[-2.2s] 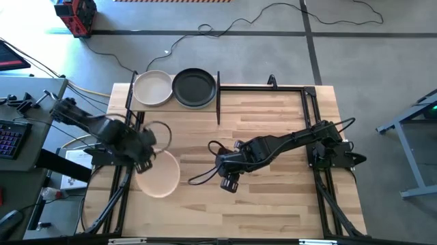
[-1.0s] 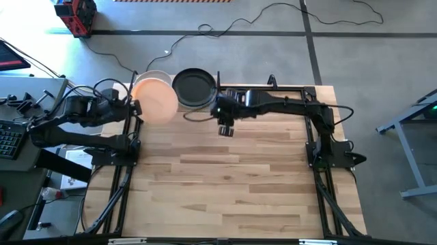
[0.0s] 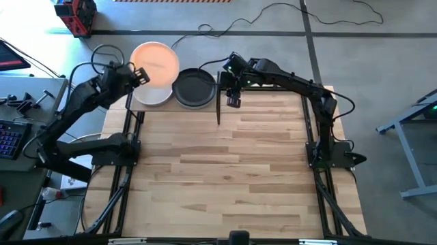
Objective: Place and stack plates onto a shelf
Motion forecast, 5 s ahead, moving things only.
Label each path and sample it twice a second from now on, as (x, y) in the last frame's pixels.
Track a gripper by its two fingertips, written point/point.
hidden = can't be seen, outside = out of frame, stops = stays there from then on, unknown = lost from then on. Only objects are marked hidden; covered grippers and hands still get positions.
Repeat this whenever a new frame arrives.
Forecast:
pink plate: (154, 65) (148, 74) (151, 79) (154, 82) (156, 84) (157, 86) stops
robot's left gripper: (137, 77)/(137, 77) (128, 85)/(128, 85) (132, 89)/(132, 89) (136, 91)/(137, 91) (137, 95)/(138, 95) (139, 96)/(140, 96) (140, 97)/(142, 96) (141, 99)/(146, 98) (137, 96)/(142, 95) (150, 82)/(154, 84) (164, 106)/(166, 110)
robot's right gripper: (225, 95)/(226, 89) (226, 95)/(227, 89) (227, 96)/(227, 90) (228, 97)/(228, 91) (228, 97)/(229, 91) (228, 97)/(229, 91) (228, 97)/(229, 91) (228, 97)/(229, 91) (228, 97)/(229, 91) (221, 97)/(223, 92) (213, 108)/(216, 104)

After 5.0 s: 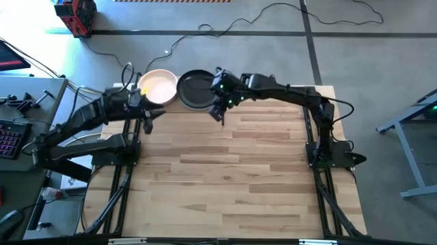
robot's left gripper: (164, 106)/(166, 110) (163, 118)/(164, 122) (168, 121)/(169, 125) (171, 120)/(172, 124) stops
robot's right gripper: (213, 108)/(216, 104) (199, 112)/(202, 108) (199, 109)/(202, 105) (199, 110)/(203, 105) (227, 97)/(230, 91) (280, 96)/(283, 89) (283, 118)/(284, 112) (273, 132)/(273, 126) (278, 135)/(278, 129) (275, 139)/(275, 134) (274, 139)/(274, 134)

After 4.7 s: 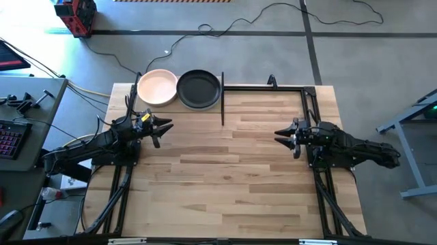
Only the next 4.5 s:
robot's left gripper: (172, 121)/(174, 125) (173, 123)/(174, 127) (173, 136)/(173, 141) (173, 143)/(172, 147) stops

